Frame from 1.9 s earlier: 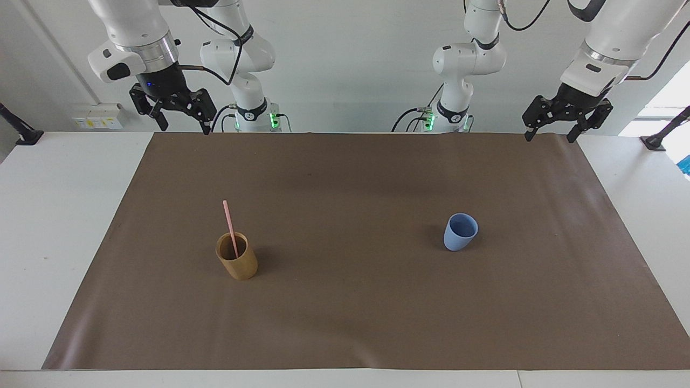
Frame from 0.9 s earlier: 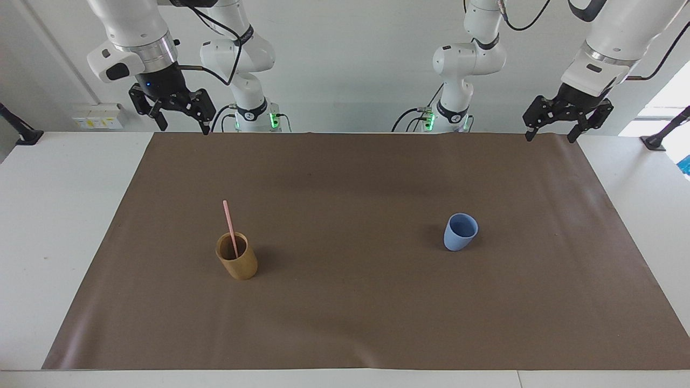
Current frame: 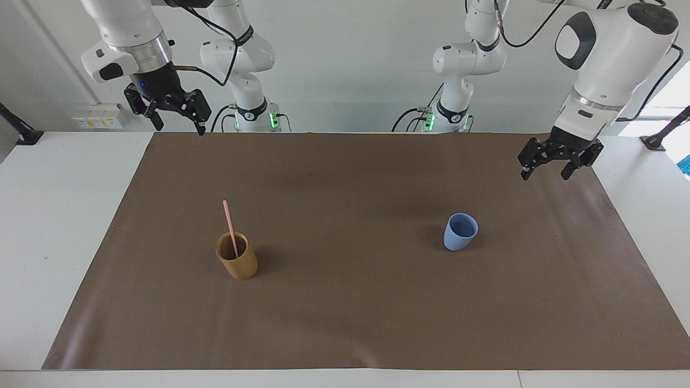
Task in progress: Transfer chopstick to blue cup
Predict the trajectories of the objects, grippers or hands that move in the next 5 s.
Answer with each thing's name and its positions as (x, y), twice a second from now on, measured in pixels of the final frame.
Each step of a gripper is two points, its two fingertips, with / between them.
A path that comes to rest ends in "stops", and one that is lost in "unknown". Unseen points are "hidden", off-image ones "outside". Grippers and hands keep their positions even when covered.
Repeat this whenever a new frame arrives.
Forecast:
blue cup: (460, 232) (460, 232) (460, 232) (460, 232) (460, 231) (461, 224) (431, 214) (379, 212) (350, 218) (346, 222) (343, 225)
robot's left gripper: (527, 176)/(565, 176) (499, 212)/(532, 210) (466, 229)/(496, 226) (467, 232)/(496, 229) (469, 233)/(486, 230) (479, 230)/(481, 230) (447, 209)/(448, 208) (386, 213)/(387, 213) (359, 218)/(361, 219) (352, 226)/(359, 226) (370, 219)/(403, 217)

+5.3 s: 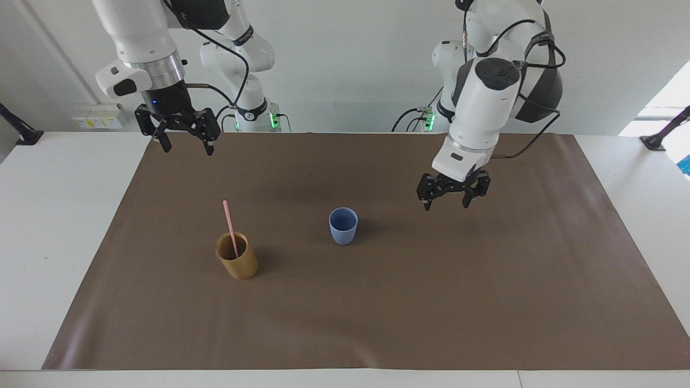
pink chopstick: (232, 236) (232, 236) (232, 236) (233, 236) (230, 226) (234, 200) (270, 184) (308, 172) (326, 176) (336, 186) (340, 195)
robot's left gripper: (430, 208)/(465, 206) (510, 189)/(547, 188) (534, 144)/(573, 144) (533, 127)/(573, 128) (534, 120)/(573, 121) (533, 115)/(573, 117) stops
robot's right gripper: (170, 150)/(210, 153) (194, 194)/(231, 192) (214, 216)/(241, 212) (227, 216)/(232, 215) (223, 207)/(226, 206) (224, 166)/(227, 166) (266, 155)/(269, 156) (308, 142)/(310, 143) (324, 152)/(326, 153) (337, 162)/(339, 163) (340, 171)/(342, 172)

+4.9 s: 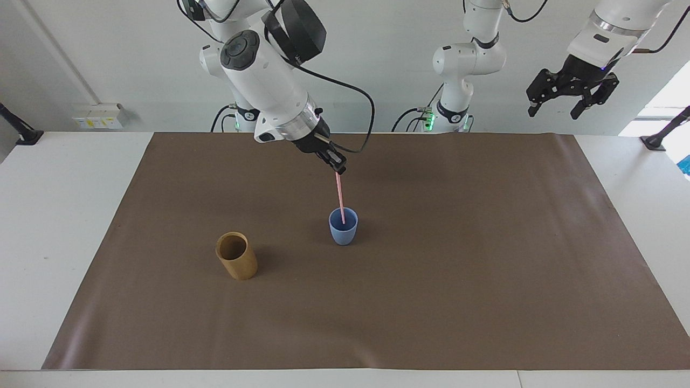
pink chopstick: (340, 194) (341, 204) stops
robot's right gripper: (340, 170)/(342, 172) (341, 179)/(343, 180) (342, 186)/(344, 188) (347, 185)/(349, 187) (346, 182)/(351, 186) (328, 166)/(353, 179) (283, 167)/(316, 172) (223, 158)/(262, 162) (192, 135)/(231, 142) (189, 129)/(229, 134) (190, 130)/(229, 134)

